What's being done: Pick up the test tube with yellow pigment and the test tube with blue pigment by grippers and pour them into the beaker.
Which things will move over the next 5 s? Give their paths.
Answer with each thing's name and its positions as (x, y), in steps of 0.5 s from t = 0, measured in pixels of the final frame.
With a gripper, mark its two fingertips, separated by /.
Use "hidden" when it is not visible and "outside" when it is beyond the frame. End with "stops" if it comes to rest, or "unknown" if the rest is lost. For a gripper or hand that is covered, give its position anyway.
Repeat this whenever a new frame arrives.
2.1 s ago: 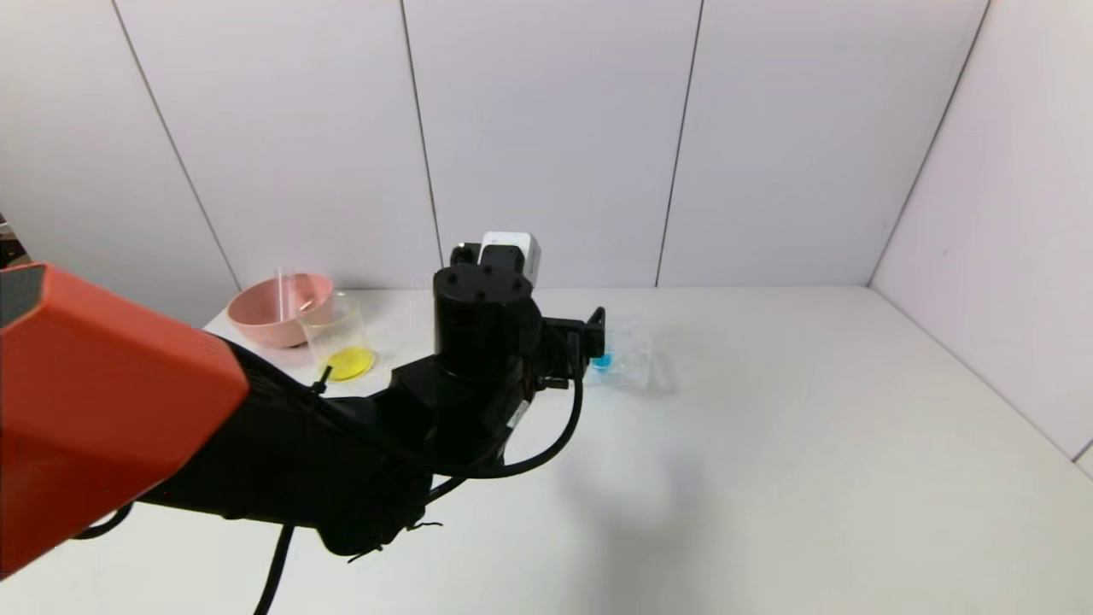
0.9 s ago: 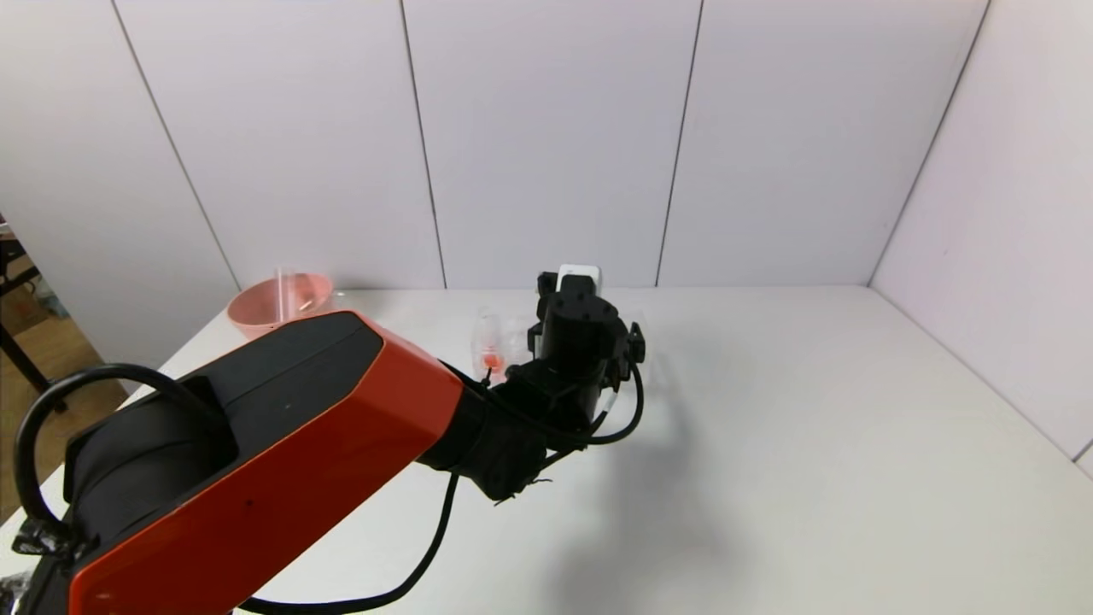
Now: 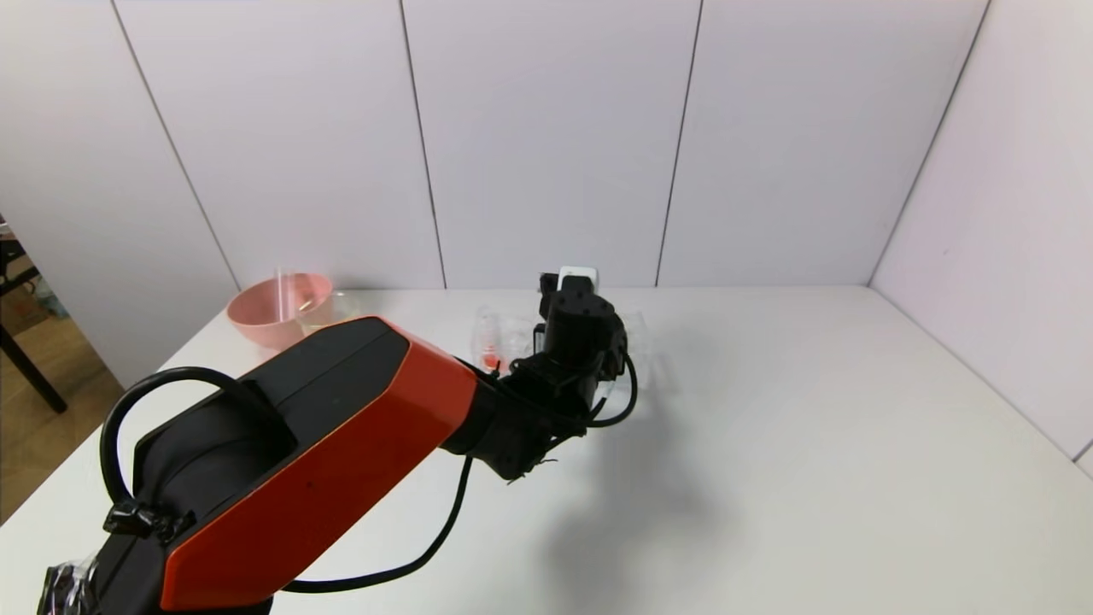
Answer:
test tube with blue pigment: hidden hidden hidden hidden hidden hidden hidden (366, 208) (284, 214) (241, 222) (237, 234)
robot's left gripper: (562, 317)/(611, 320) (579, 319)/(595, 320) (580, 307)/(597, 308) (585, 284)/(602, 286) (590, 267)/(608, 269) (575, 239)/(595, 240) (471, 198)/(492, 198) (347, 193)/(368, 191) (252, 194)/(273, 192) (225, 211)/(245, 208) (228, 221)/(247, 220)

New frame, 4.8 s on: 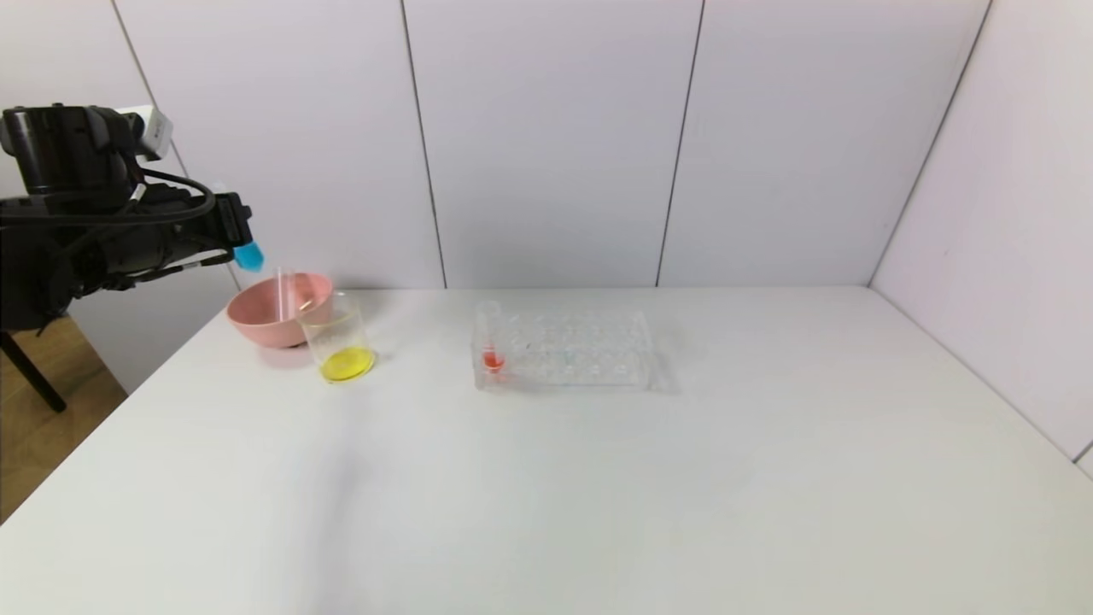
test tube with blue pigment: (234, 227) (242, 245) (241, 243) (242, 243) (247, 253) (248, 265) (243, 266) (247, 266) (256, 271) (265, 274) (266, 276)
robot's left gripper: (223, 216)/(243, 214) (236, 233)/(255, 235) (236, 229)/(255, 232) (237, 229)/(255, 233) (244, 235)/(261, 241) (249, 247)/(265, 254) (249, 251)/(262, 261) (256, 254)/(265, 267) (269, 258)/(274, 271) (282, 261)/(286, 275) (283, 267)/(286, 282)

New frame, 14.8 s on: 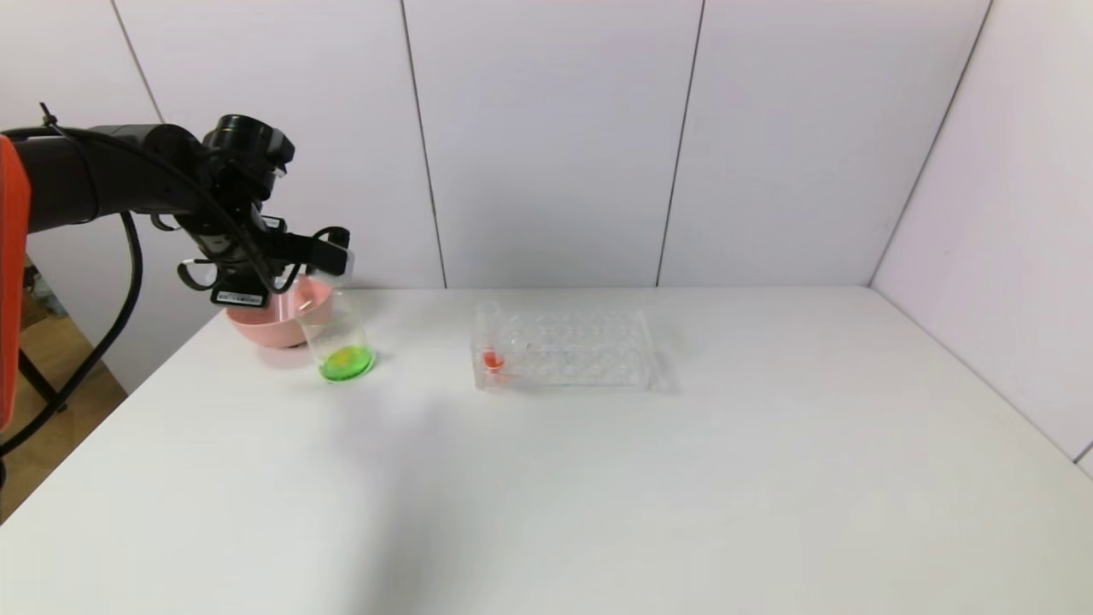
test tube with blue pigment: (280, 277) (285, 282) (285, 282) (286, 284) (289, 285) (289, 285) (287, 278) (250, 220) (203, 159) (202, 189) (202, 218)
robot's left gripper: (271, 274)/(267, 290) (271, 278)/(268, 294) (271, 279)/(267, 295) (270, 280)/(267, 296) (271, 281)/(267, 297) (272, 281)/(268, 297) (271, 275)/(267, 291) (244, 212)/(251, 228) (196, 126)/(219, 134) (176, 155)/(199, 154) (176, 195)/(198, 190)

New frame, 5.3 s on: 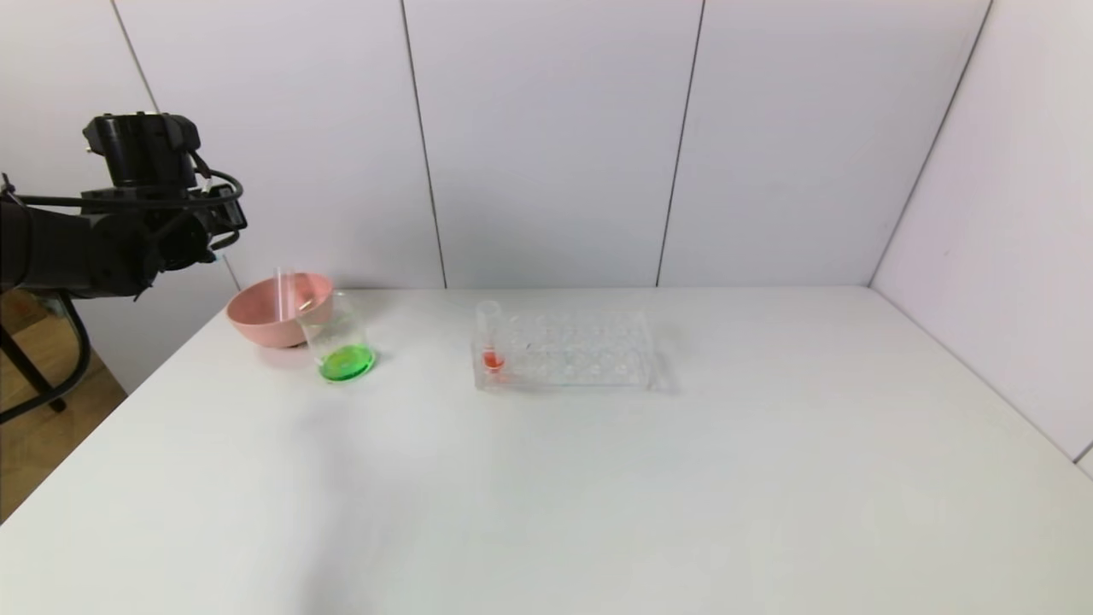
test tube with blue pigment: (202, 234) (223, 256) (244, 278) (255, 294) (270, 316) stops
robot's left gripper: (184, 213)/(205, 208) (205, 224)/(224, 219) (219, 244)/(237, 240) (219, 248)/(248, 241) (195, 252)/(268, 233) (135, 203)/(227, 183) outside/(86, 167) outside outside outside outside

